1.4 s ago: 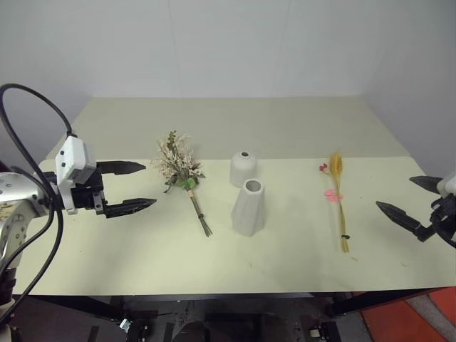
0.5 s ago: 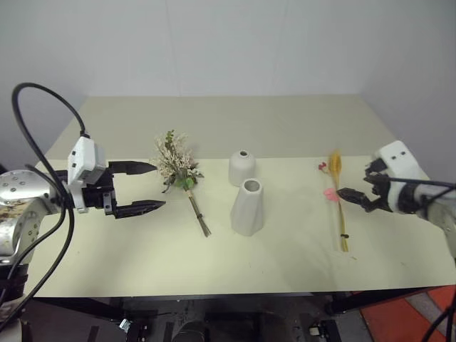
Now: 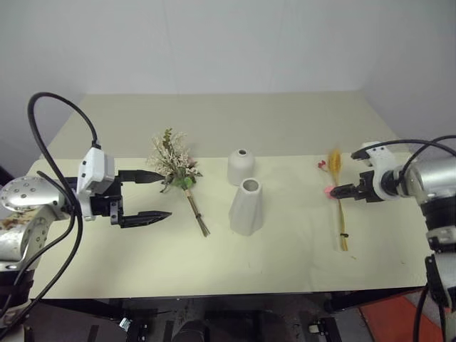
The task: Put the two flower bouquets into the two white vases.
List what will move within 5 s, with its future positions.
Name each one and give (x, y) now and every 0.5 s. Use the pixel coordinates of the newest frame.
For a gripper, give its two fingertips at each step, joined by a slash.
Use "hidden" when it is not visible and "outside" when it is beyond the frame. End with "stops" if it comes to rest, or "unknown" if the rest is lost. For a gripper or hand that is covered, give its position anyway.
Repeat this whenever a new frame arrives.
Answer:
yellow wheat bouquet with pink and red flowers: (336, 196) (321, 138) (306, 80) (289, 36) (272, 47) (255, 58) (247, 63) (235, 67) stops
cream flower bouquet with pink rose and green leaves: (177, 172) (174, 172) (170, 172) (165, 172) (163, 173) stops
left gripper: (165, 177)/(172, 213) (164, 176)/(172, 212) (162, 175)/(171, 210) (160, 173)/(170, 208) (154, 176)/(165, 210) (149, 178)/(160, 213) stops
right gripper: (335, 195)/(330, 192) (317, 145)/(312, 142) (298, 95)/(293, 92) (278, 55)/(273, 52) (261, 72)/(256, 70) (244, 89)/(239, 87) (237, 96)/(232, 95) (226, 103)/(221, 103) stops

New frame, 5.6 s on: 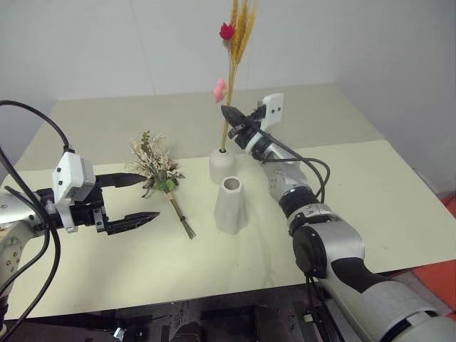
yellow wheat bouquet with pink and red flowers: (233, 71) (215, 100) (224, 99) (232, 98) (237, 98) stops
cream flower bouquet with pink rose and green leaves: (160, 175) (162, 174) (171, 172) (176, 171) (187, 171) (204, 146) (233, 107) (261, 68) (266, 83) (269, 106) (260, 130)
left gripper: (147, 178)/(160, 212) (147, 175)/(162, 207) (190, 198)/(187, 202) (201, 190)/(195, 194) (202, 184)/(198, 188) (216, 165)/(215, 169) (241, 135)/(242, 139) (266, 106)/(269, 109) (269, 125)/(272, 128) (266, 147)/(272, 156) (252, 160)/(261, 181)
right gripper: (226, 105)/(221, 105) (231, 118)/(209, 128) (316, 125)/(295, 144) (343, 132)/(325, 161) (362, 137)/(339, 167) (376, 146)/(350, 173) (389, 160)/(359, 185) (401, 175)/(368, 197) (400, 174)/(367, 196) stops

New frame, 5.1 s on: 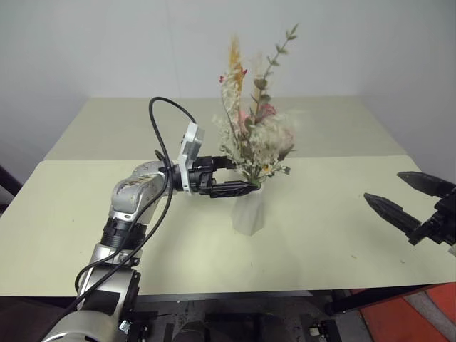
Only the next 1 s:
cream flower bouquet with pink rose and green leaves: (259, 135) (252, 131) (249, 131)
left gripper: (249, 162)/(259, 187) (180, 178)/(189, 203) (118, 175)/(135, 207)
right gripper: (397, 174)/(363, 194) (399, 173)/(368, 196) (418, 167)/(394, 193)

